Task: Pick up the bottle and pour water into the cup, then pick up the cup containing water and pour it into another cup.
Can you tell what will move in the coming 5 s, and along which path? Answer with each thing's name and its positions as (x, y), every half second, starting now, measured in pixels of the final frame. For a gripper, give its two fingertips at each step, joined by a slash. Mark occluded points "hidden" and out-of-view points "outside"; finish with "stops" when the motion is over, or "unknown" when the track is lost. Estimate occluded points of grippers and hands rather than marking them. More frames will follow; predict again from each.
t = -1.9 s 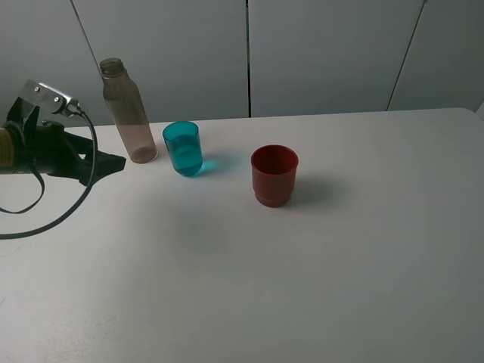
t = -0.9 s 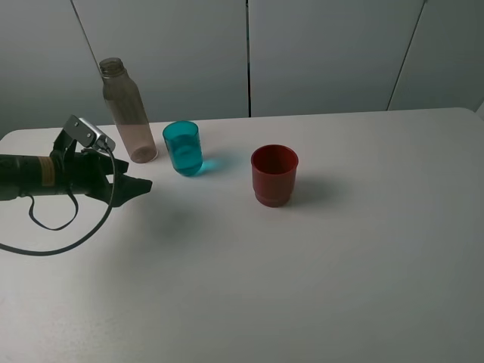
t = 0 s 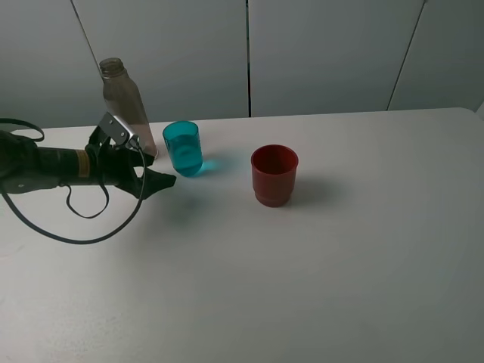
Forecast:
black robot gripper: (176, 178)/(154, 158) (183, 171)/(161, 151) (195, 167)/(172, 148) (201, 164)/(178, 145) (202, 158)/(179, 140) (203, 152)/(180, 135) (209, 151)/(185, 133) (213, 150)/(188, 132) (212, 148)/(189, 131) stops

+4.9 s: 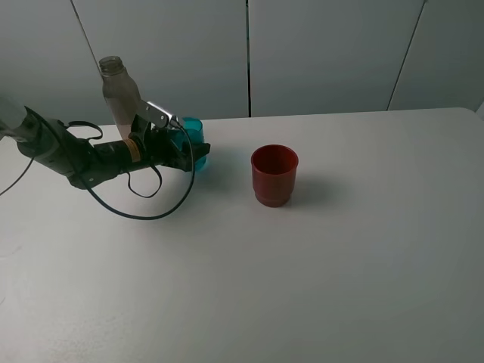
teal translucent cup: (188, 144) (191, 135) (207, 117) (228, 102) (249, 101) (260, 99) (264, 102) (266, 106) (267, 110) (269, 115) (270, 119)
black robot gripper: (210, 147)/(190, 132) (215, 139)/(194, 125) (230, 124)/(208, 109) (250, 112)/(230, 95) (269, 117)/(255, 93) (275, 119)/(268, 90) (274, 126)/(272, 90) (273, 132)/(274, 91) (273, 137)/(273, 92) (273, 142)/(271, 94) (272, 145)/(272, 98)

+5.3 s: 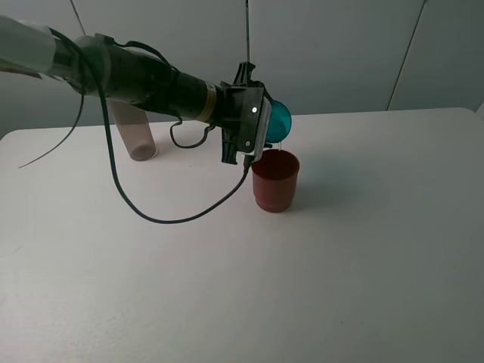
teal translucent cup: (271, 120) (268, 120) (268, 122) (268, 122) (266, 122) (267, 119) (272, 115) (273, 113) (274, 111) (276, 110) (279, 107)
black robot gripper: (272, 146)/(275, 100) (268, 145)/(275, 100) (266, 146)/(277, 102) (262, 146)/(281, 105) (259, 144)/(279, 105) (260, 141)/(281, 103) (263, 136)/(286, 98) (265, 133)/(289, 95) (265, 131)/(292, 94) (270, 128)/(296, 94) (278, 124)/(302, 92)

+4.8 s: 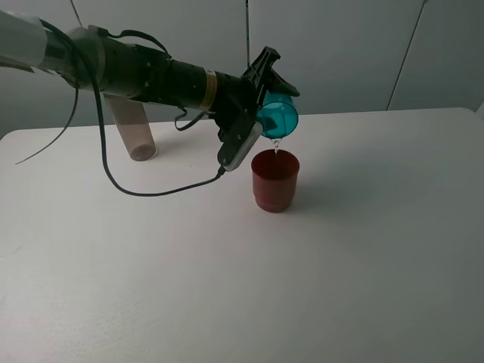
teal translucent cup: (278, 110) (281, 104) (281, 102) (281, 100) (282, 95) (265, 85) (246, 93) (237, 110) (233, 120) (233, 128) (233, 134)
black robot gripper: (275, 126)/(299, 95) (283, 120)/(305, 89) (282, 119)/(306, 90) (281, 118)/(307, 91) (287, 118)/(301, 78) (280, 104)/(274, 70) (267, 103)/(250, 83) (259, 114)/(238, 99) (256, 123)/(235, 109) (255, 130)/(235, 116) (255, 136)/(234, 122)

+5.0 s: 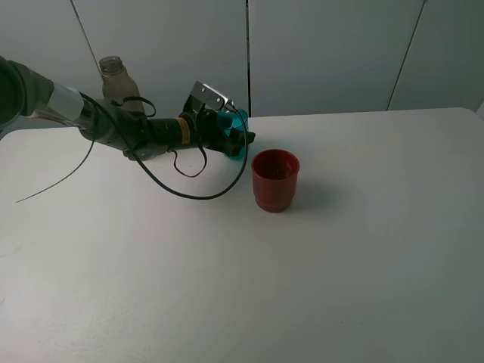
black robot gripper: (255, 136)/(234, 122) (257, 140)/(232, 120) (248, 129)/(220, 112) (242, 125)/(214, 109) (178, 100)/(158, 78) (112, 75)/(99, 47) outside outside outside outside outside

